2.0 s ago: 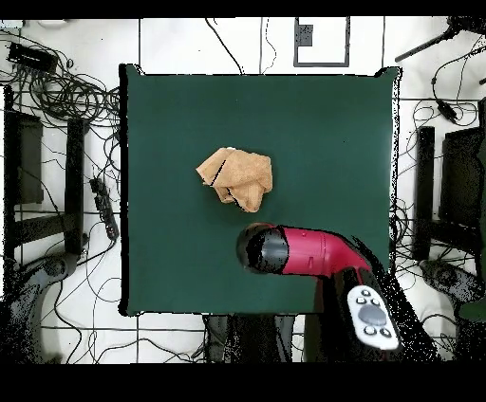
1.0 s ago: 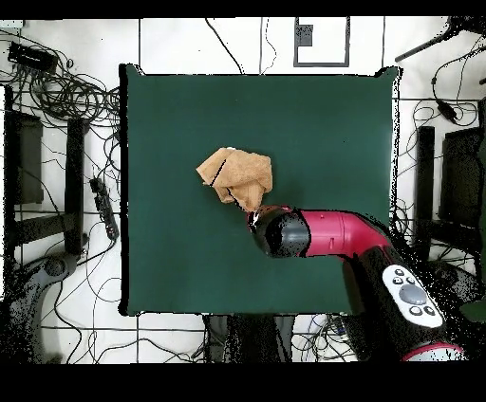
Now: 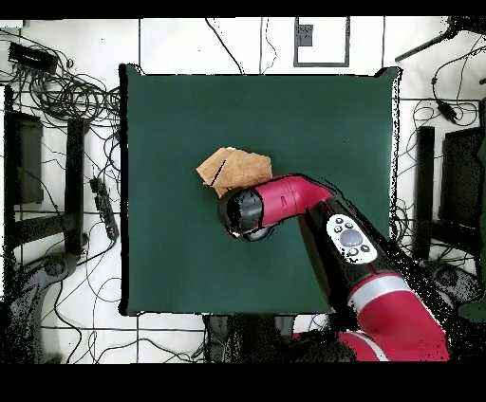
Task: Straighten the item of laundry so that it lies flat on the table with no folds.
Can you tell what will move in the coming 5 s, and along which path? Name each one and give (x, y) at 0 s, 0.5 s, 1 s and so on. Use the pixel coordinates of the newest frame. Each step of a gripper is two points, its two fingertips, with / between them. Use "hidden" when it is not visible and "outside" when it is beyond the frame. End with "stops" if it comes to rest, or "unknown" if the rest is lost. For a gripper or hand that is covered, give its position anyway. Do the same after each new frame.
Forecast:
tan towel: (238, 177) (237, 176) (238, 176) (240, 175) (243, 174) (245, 173) (248, 172) (251, 171) (255, 171) (259, 172) (260, 172)
gripper: (240, 228)/(252, 219) (236, 225)/(247, 216) (239, 224)/(250, 215) (245, 216)/(255, 206) (249, 208)/(260, 198) (256, 200)/(266, 189) (261, 194)/(271, 183) (265, 188)/(275, 177) (273, 185)/(285, 173) (291, 192)/(303, 181) (283, 195)/(295, 183)

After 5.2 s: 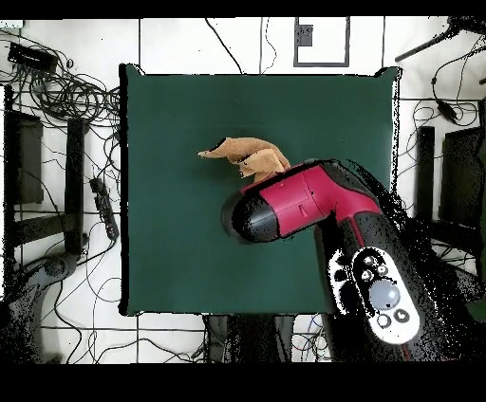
gripper: (278, 194)/(290, 182) (278, 188)/(290, 178) (287, 180)/(300, 171) (283, 179)/(296, 170) (273, 176)/(287, 168) (273, 168)/(287, 160) (276, 168)/(290, 160) (255, 176)/(267, 167) (252, 175)/(264, 167) (253, 180)/(265, 171) (253, 179)/(265, 170)

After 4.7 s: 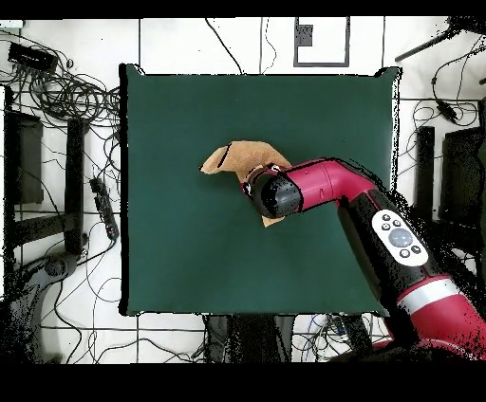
tan towel: (257, 174) (257, 174) (257, 174) (257, 174) (257, 174) (258, 175) (264, 177) (282, 179) (283, 177) (277, 177) (269, 176)
gripper: (253, 180)/(265, 171) (254, 178)/(266, 169) (262, 169)/(275, 160) (267, 165)/(275, 159) (270, 164)/(270, 164) (271, 166)/(271, 166) (276, 175)/(276, 175) (296, 188)/(296, 188) (301, 182)/(301, 182) (291, 177)/(291, 177) (279, 172)/(280, 172)

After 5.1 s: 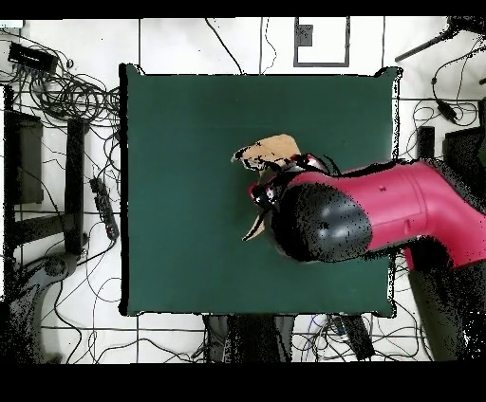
tan towel: (268, 176) (306, 174) (355, 174) (364, 175) (358, 171) (313, 171) (250, 168) (238, 173) (245, 179) (239, 179) (231, 174)
gripper: (283, 171)/(284, 170) (341, 171)/(341, 171) (390, 176)/(391, 176) (407, 170)/(407, 170) (394, 165)/(394, 165) (319, 157)/(320, 156) (228, 168)/(229, 168) (208, 196)/(208, 196) (223, 217)/(223, 217) (204, 219)/(204, 219) (193, 202)/(193, 202)

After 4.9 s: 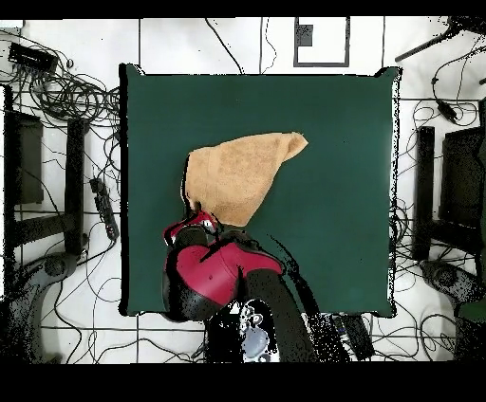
tan towel: (233, 174) (224, 172) (203, 170) (194, 164) stops
gripper: (193, 207)/(194, 207) (195, 192)/(195, 192) (163, 187)/(163, 186) (144, 169)/(144, 168) (177, 155)/(177, 155) (188, 159)/(188, 159) (177, 152)/(178, 152) (165, 161)/(165, 161) (184, 181)/(184, 181) (196, 200)/(196, 200) (189, 192)/(190, 192)

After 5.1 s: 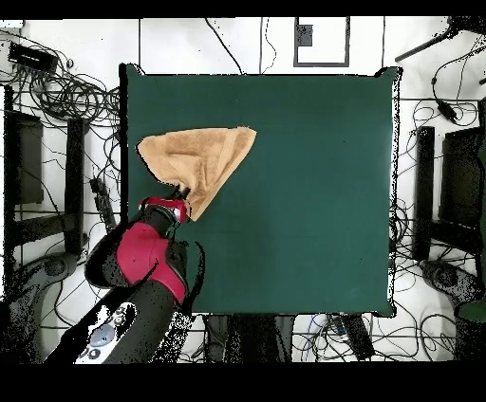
gripper: (185, 189)/(186, 189) (165, 176)/(165, 176) (153, 179)/(159, 180) (155, 184)/(168, 188) (164, 178)/(178, 182) (205, 159)/(221, 164) (252, 150)/(269, 155) (260, 147)/(278, 151) (246, 142)/(263, 144) (232, 133)/(250, 133) (230, 133)/(235, 133)

